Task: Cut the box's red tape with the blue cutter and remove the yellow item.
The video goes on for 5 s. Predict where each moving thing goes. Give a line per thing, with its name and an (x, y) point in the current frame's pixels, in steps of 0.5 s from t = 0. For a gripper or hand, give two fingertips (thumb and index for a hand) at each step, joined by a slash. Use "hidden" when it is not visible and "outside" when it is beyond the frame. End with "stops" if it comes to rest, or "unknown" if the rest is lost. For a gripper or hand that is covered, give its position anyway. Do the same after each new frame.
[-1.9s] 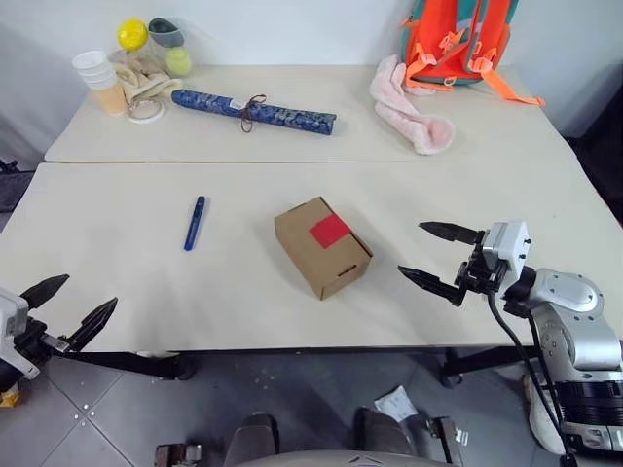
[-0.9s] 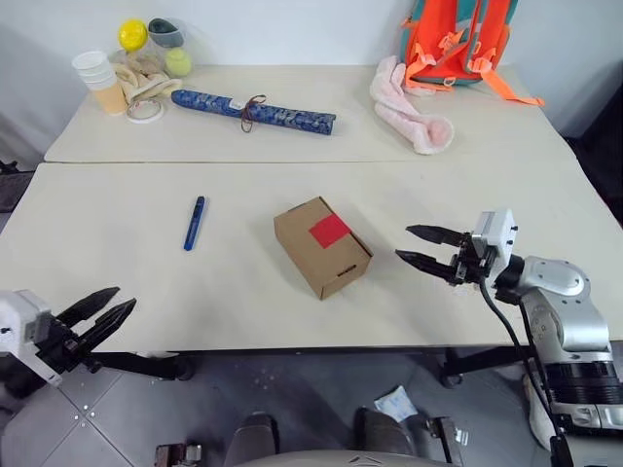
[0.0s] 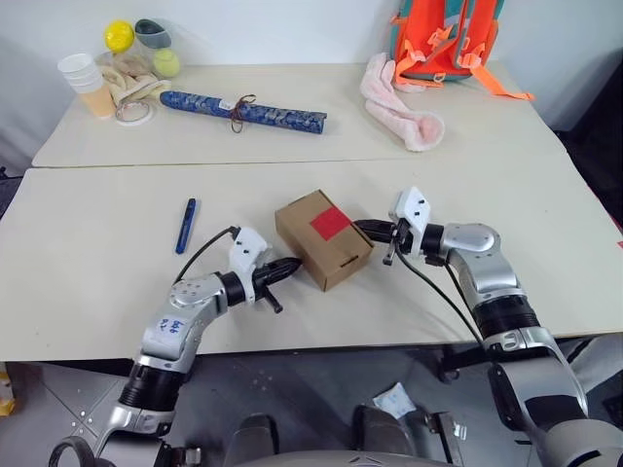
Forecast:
cardboard box with red tape: (324, 239) (321, 236) (335, 236) (333, 236) (335, 237) (338, 237) (333, 237) (344, 237) (348, 237) stops
blue cutter: (185, 227) (176, 230) (193, 224) (190, 225) (193, 225) (197, 225) (204, 232) (253, 290) (282, 309) (304, 315) (325, 320)
left gripper: (302, 260)/(302, 263) (223, 283)/(231, 289) (0, 342)/(56, 340) (122, 267)/(158, 265) (175, 238)/(204, 237) (187, 237)/(201, 238) (199, 240)/(207, 241) (246, 289)/(248, 298) (273, 305)/(273, 315) (292, 310)/(292, 320) (311, 315)/(311, 325)
right gripper: (352, 223)/(352, 227) (396, 199)/(390, 212) (374, 197)/(364, 251) (373, 199)/(365, 256) (371, 197)/(364, 253) (370, 191)/(360, 247) (372, 188)/(362, 244) (381, 248)/(384, 305) (372, 278)/(377, 320) (358, 297)/(361, 320) (344, 315)/(345, 320)

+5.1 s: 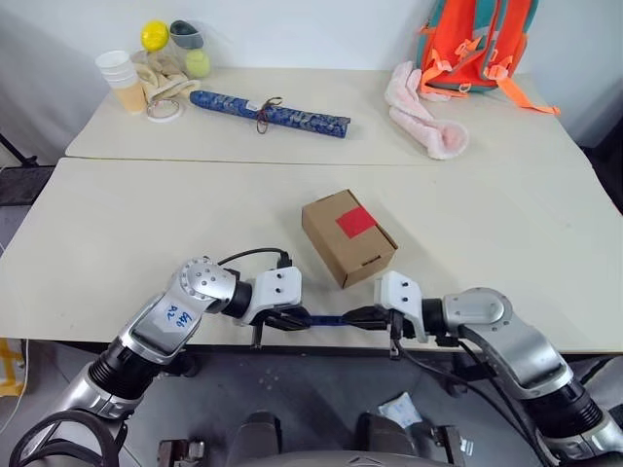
blue cutter: (325, 320) (326, 319) (328, 318) (329, 315) (324, 306) (319, 297) (337, 295) (337, 294) (337, 294) (394, 304) (415, 254)
left gripper: (311, 315)/(311, 325) (314, 314)/(314, 324) (315, 313)/(315, 323) (317, 311)/(317, 320) (315, 302)/(315, 310) (312, 293)/(312, 301) (338, 291)/(338, 299) (338, 290)/(338, 298) (337, 290)/(337, 298) (278, 272)/(284, 296) (288, 244)/(291, 256)
right gripper: (342, 314)/(343, 320) (321, 316)/(322, 322) (327, 310)/(328, 316) (341, 308)/(341, 315) (367, 293)/(363, 306) (393, 278)/(385, 297) (352, 297)/(349, 304) (346, 290)/(346, 296) (344, 290)/(344, 296) (423, 300)/(423, 306) (436, 252)/(436, 257)

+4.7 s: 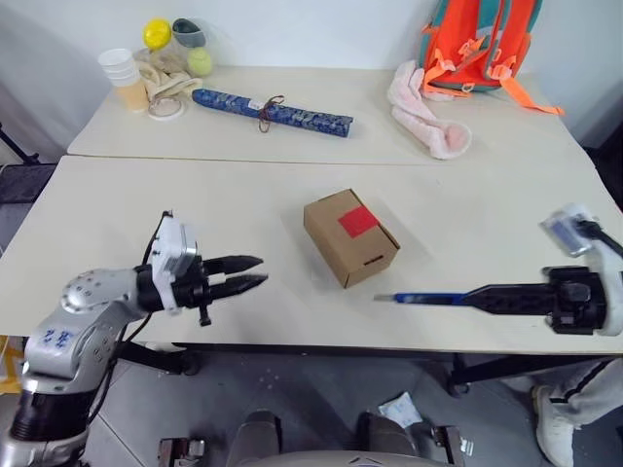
cardboard box with red tape: (350, 237) (346, 237) (343, 236) (341, 236) stops
blue cutter: (434, 299) (402, 225) (385, 185) (385, 193) (380, 196) (379, 194) (381, 195) (381, 198) (382, 192) (379, 202) (376, 200)
left gripper: (264, 261)/(269, 277) (305, 233)/(306, 241) (332, 216)/(332, 219) (335, 216)/(335, 219) (334, 217)/(334, 220) (333, 218)/(333, 221) stops
right gripper: (460, 297)/(460, 302) (419, 223)/(419, 227) (394, 183)/(394, 188) (390, 191)/(390, 196) (385, 196)/(385, 201) (384, 193)/(384, 198) (385, 195)/(385, 199) (386, 198)/(386, 203) (386, 192)/(386, 197) (384, 202)/(384, 207) (381, 200)/(381, 205)

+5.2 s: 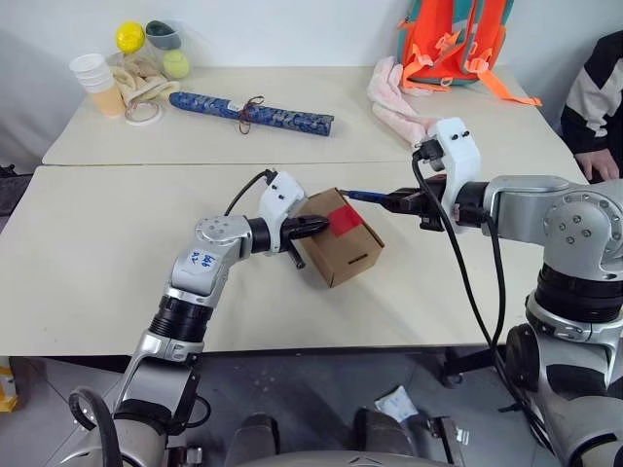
blue cutter: (375, 198) (376, 203) (376, 207) (377, 209) (382, 210) (386, 210) (383, 209) (386, 217) (389, 220) (389, 225) (385, 223)
left gripper: (329, 221)/(329, 224) (329, 221)/(329, 224) (331, 222)/(331, 225) (336, 223)/(336, 226) (340, 223)/(340, 226) stops
right gripper: (380, 199)/(380, 204) (381, 204)/(381, 208) (381, 209)/(381, 214) (384, 213)/(384, 217) (391, 216)/(391, 220) (397, 219)/(397, 222) (393, 218)/(393, 222) (393, 231)/(394, 235) (399, 240)/(400, 244) (401, 248)/(402, 251) (394, 244)/(395, 248)

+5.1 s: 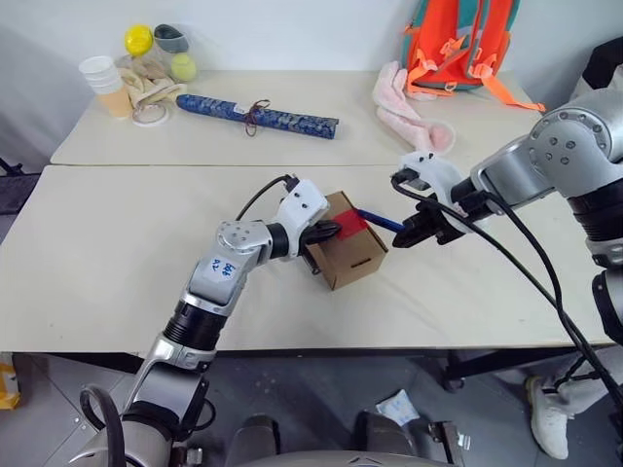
blue cutter: (384, 223) (389, 226) (392, 229) (387, 227) (397, 231) (394, 233) (404, 243) (405, 225) (452, 201) (479, 222) hidden
left gripper: (342, 226)/(342, 229) (343, 226)/(343, 229) (342, 226)/(342, 229) (342, 226)/(342, 229) (344, 226)/(344, 229) (344, 226)/(344, 229) (344, 226)/(344, 229) (339, 227)/(339, 230) (318, 233)/(318, 236) (273, 238)/(273, 241) (282, 254)/(282, 257)
right gripper: (392, 242)/(393, 246) (401, 248)/(401, 252) (406, 254)/(407, 258) (400, 250)/(401, 254) (413, 256)/(414, 260) (410, 257)/(411, 261) (420, 267)/(421, 270) (420, 253)/(421, 257) (453, 230)/(452, 233) (477, 236)/(474, 240) (399, 227)/(398, 232)
human hand: outside outside outside outside outside outside outside outside (592, 183)/(614, 189) (577, 174)/(601, 178) (591, 181)/(616, 186)

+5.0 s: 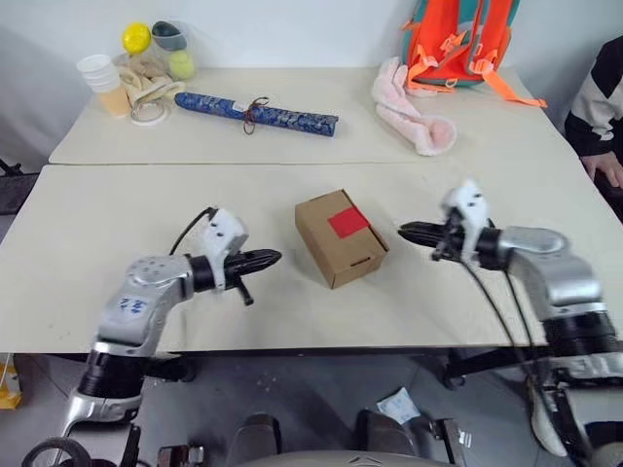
cardboard box with red tape: (341, 238) (329, 248) (305, 274) (303, 279) (304, 279) (306, 279) (309, 279) (314, 279) (314, 279) (316, 279) (321, 277)
left gripper: (282, 254)/(282, 257) (299, 261)/(299, 264) (274, 293)/(274, 296) (260, 284)/(260, 287) (268, 277)/(268, 280) (287, 269)/(287, 272) (306, 262)/(306, 265) (303, 262)/(303, 265) (301, 262)/(301, 265) (301, 263)/(301, 265) (307, 262)/(307, 265)
right gripper: (399, 227)/(398, 232) (360, 255)/(360, 260) (338, 275)/(338, 279) (340, 290)/(340, 293) (355, 280)/(349, 288) (358, 268)/(344, 283) (361, 257)/(340, 277) (370, 261)/(352, 283) (374, 268)/(361, 281) (349, 285)/(347, 289) (349, 282)/(347, 286)
human hand: (591, 181)/(616, 186) (577, 175)/(601, 178) (583, 179)/(607, 183) (584, 180)/(607, 183) (584, 179)/(608, 183) (583, 179)/(607, 183) (582, 178)/(605, 182) (579, 177)/(603, 181) (580, 177)/(604, 182) (580, 178)/(604, 182) (585, 181)/(609, 185)

